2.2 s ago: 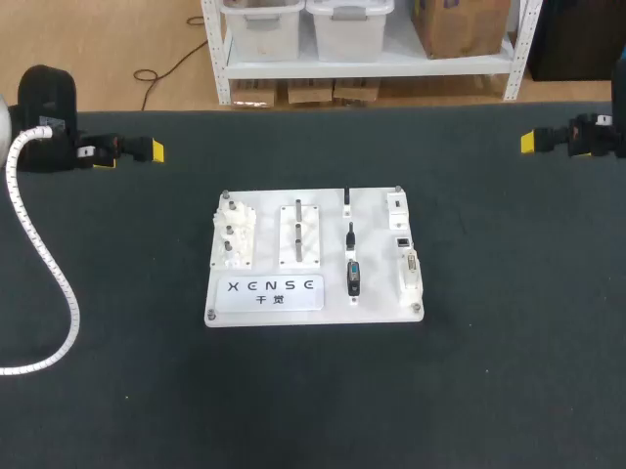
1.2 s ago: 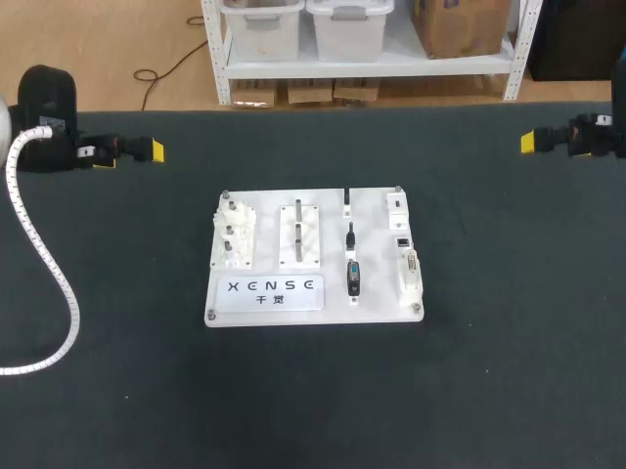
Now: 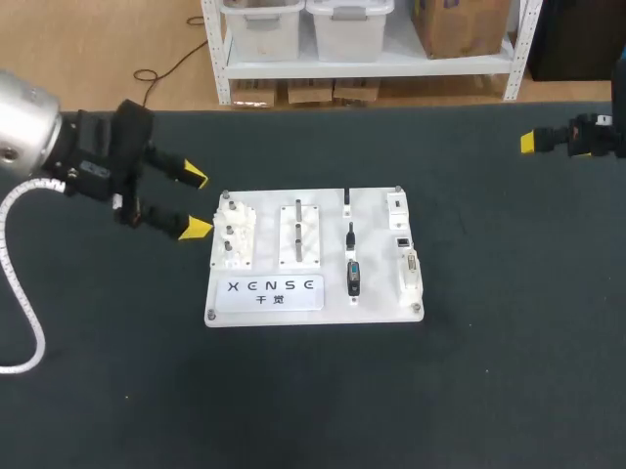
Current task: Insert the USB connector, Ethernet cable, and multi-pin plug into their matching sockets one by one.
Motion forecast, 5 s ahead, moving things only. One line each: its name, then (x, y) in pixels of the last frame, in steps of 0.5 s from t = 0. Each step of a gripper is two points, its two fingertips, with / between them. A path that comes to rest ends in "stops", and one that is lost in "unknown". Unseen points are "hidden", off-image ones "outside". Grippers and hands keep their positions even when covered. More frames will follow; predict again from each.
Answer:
robot's left gripper: (203, 184)/(207, 229) (231, 183)/(225, 227) (234, 181)/(232, 225) (242, 184)/(242, 226) stops
robot's right gripper: (525, 147)/(570, 149) (525, 147)/(570, 149) (525, 147)/(570, 149) (525, 147)/(570, 149) (525, 147)/(570, 149) (525, 147)/(570, 149) (525, 147)/(570, 149) (519, 153)/(564, 154) (428, 154)/(479, 156) (372, 171)/(428, 170) (340, 186)/(397, 179)

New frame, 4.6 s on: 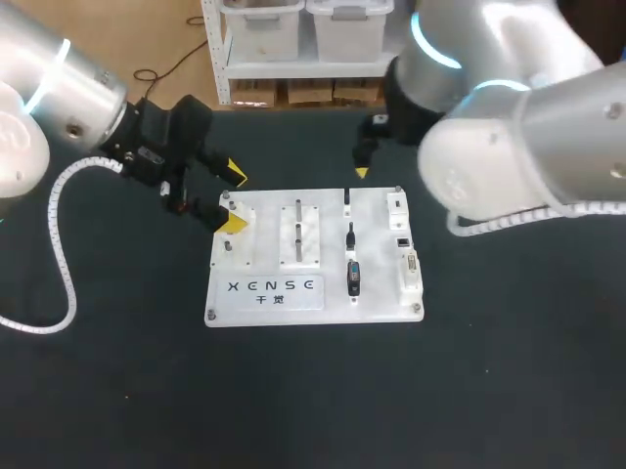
small black USB connector: (346, 196) (346, 196) (346, 196) (346, 196) (346, 196) (346, 196) (347, 196) (348, 193) (353, 182) (373, 181) (395, 191)
robot's right gripper: (365, 174)/(421, 170) (338, 188)/(394, 181) (330, 180)/(386, 178) (342, 191)/(398, 193) (334, 195)/(389, 195) (343, 199)/(368, 198) (348, 200)/(356, 200) (348, 195)/(352, 195) (350, 178)/(355, 177) (377, 174)/(382, 174) (395, 190)/(400, 189)

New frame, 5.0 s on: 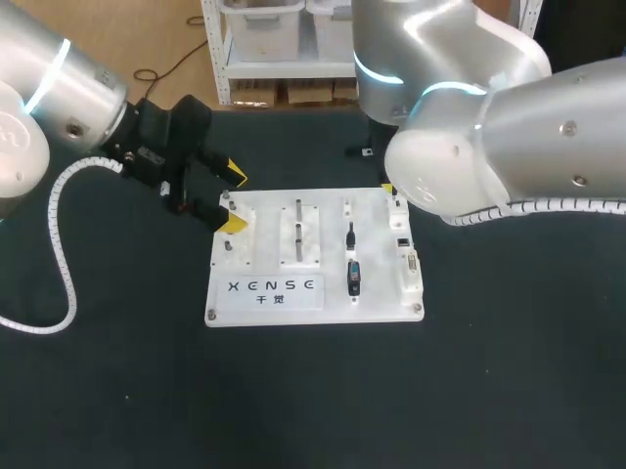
robot's right gripper: (395, 190)/(400, 189) (398, 197)/(403, 196) (400, 197)/(405, 196) (398, 194)/(403, 194) (400, 199)/(405, 199) (395, 197)/(402, 196) (348, 200)/(394, 192) (332, 242)/(390, 235) (328, 246)/(387, 246) (340, 244)/(365, 244) (349, 239)/(358, 239)

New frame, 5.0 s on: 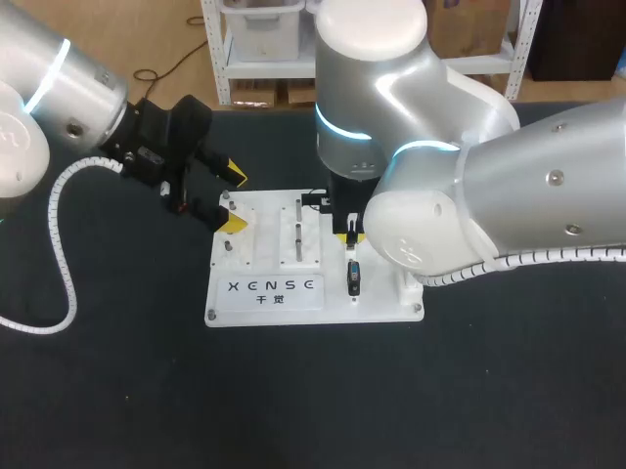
black Ethernet plug: (351, 235) (357, 219) (393, 224) (401, 226) (406, 229) stops
robot's right gripper: (349, 239)/(358, 239) (355, 223)/(363, 223) (390, 227)/(399, 227) (400, 230)/(409, 230) (402, 232)/(411, 232) (404, 236)/(412, 236) (399, 232)/(414, 232) (366, 216)/(421, 216) (341, 236)/(401, 234) (335, 241)/(396, 239) (335, 241)/(396, 239)

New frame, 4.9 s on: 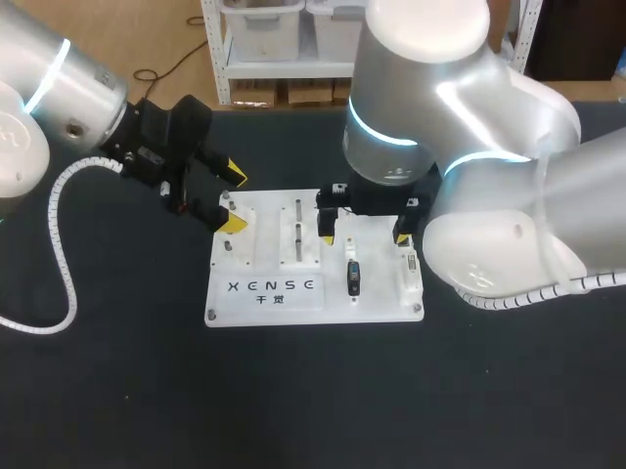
black multi-pin plug: (353, 278) (353, 278) (353, 278) (353, 278) (353, 278) (353, 278) (353, 277) (355, 263) (392, 251) (412, 252) (414, 254)
robot's right gripper: (335, 241)/(396, 239) (335, 241)/(396, 239) (337, 257)/(397, 254) (326, 272)/(386, 266) (331, 278)/(378, 274) (340, 280)/(363, 278) (350, 281)/(362, 281) (350, 265)/(361, 265) (389, 250)/(401, 250) (410, 253)/(422, 253) (409, 255)/(421, 255)

